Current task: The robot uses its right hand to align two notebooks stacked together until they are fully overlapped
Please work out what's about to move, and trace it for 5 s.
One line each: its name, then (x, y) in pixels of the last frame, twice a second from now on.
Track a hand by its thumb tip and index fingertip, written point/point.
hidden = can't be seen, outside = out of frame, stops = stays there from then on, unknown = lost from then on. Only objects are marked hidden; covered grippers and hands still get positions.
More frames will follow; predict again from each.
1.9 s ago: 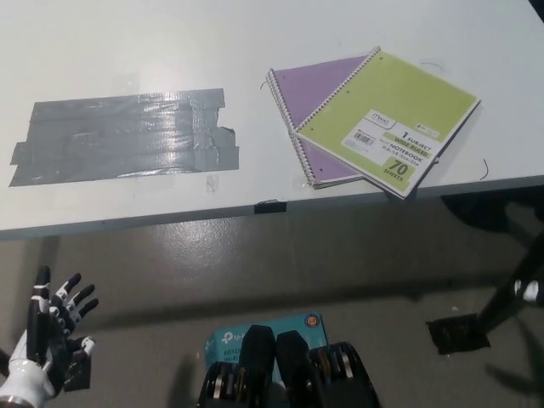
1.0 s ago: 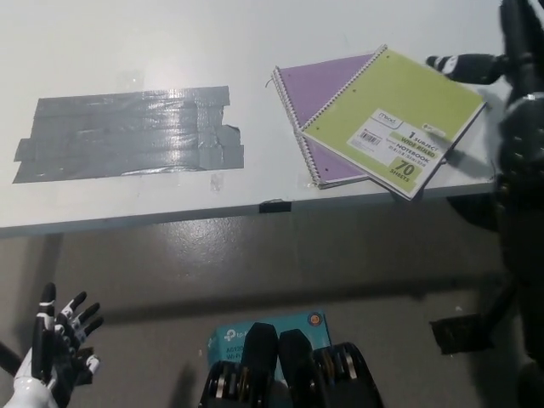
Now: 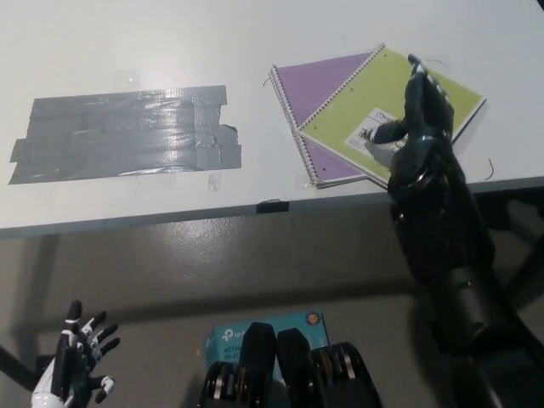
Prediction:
green spiral notebook: (390, 119) (390, 115) (392, 116) (389, 120) (392, 121) (381, 127) (370, 129) (370, 126) (359, 122) (355, 117) (354, 116)
left robot hand: (76, 303)/(105, 314) (84, 303)/(111, 314) (86, 303)/(111, 314) (93, 303)/(120, 314) (95, 303)/(124, 314) (96, 304)/(126, 313) (101, 304)/(132, 313) (103, 304)/(133, 313) (114, 304)/(145, 312) (121, 303)/(149, 311) (129, 304)/(156, 312)
right robot hand: (361, 134)/(411, 57) (361, 148)/(404, 94) (360, 148)/(394, 108) (367, 155)/(381, 123) (377, 159)/(380, 131) (380, 172)/(372, 144) (381, 178)/(365, 148) (394, 177)/(371, 145) (390, 173)/(362, 140) (389, 168)/(360, 136) (389, 166)/(360, 134)

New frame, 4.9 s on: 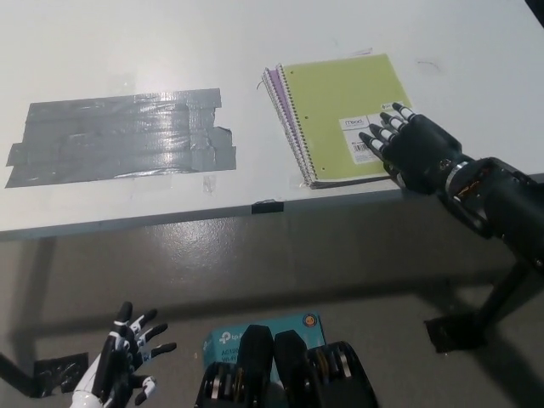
green spiral notebook: (354, 116) (352, 115) (350, 113) (345, 110) (343, 109) (353, 109) stops
left robot hand: (128, 304)/(156, 312) (133, 305)/(159, 313) (133, 306)/(159, 313) (133, 306)/(159, 313) (133, 306)/(160, 313) (133, 310)/(158, 318) (129, 319)/(154, 326) (126, 329)/(152, 336) (124, 333)/(151, 340) (123, 338)/(149, 346) (119, 331)/(143, 339)
right robot hand: (389, 167)/(360, 134) (389, 165)/(360, 133) (388, 163)/(358, 131) (381, 160)/(353, 128) (377, 159)/(350, 127) (385, 150)/(363, 118) (387, 109)/(339, 48) (396, 48)/(366, 6) (453, 206)/(443, 137) (507, 340)/(519, 271) (517, 362)/(526, 313)

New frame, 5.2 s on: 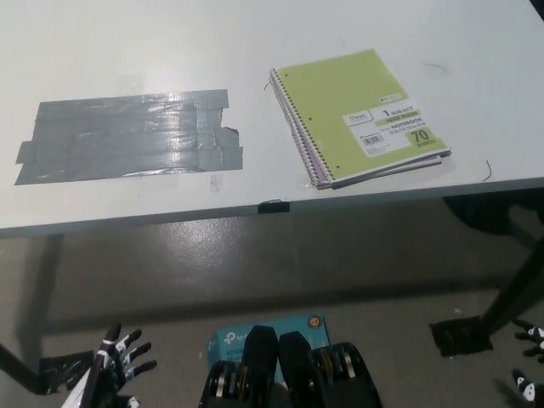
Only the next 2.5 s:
left robot hand: (117, 325)/(140, 332) (140, 329)/(146, 334) (108, 325)/(124, 331) (81, 327)/(105, 334) (65, 343)/(84, 339) (68, 394)/(45, 350)
right robot hand: (514, 372)/(514, 321) (507, 371)/(516, 319) (499, 354)/(537, 306) (504, 342)/(542, 298) (508, 342)/(542, 302) outside

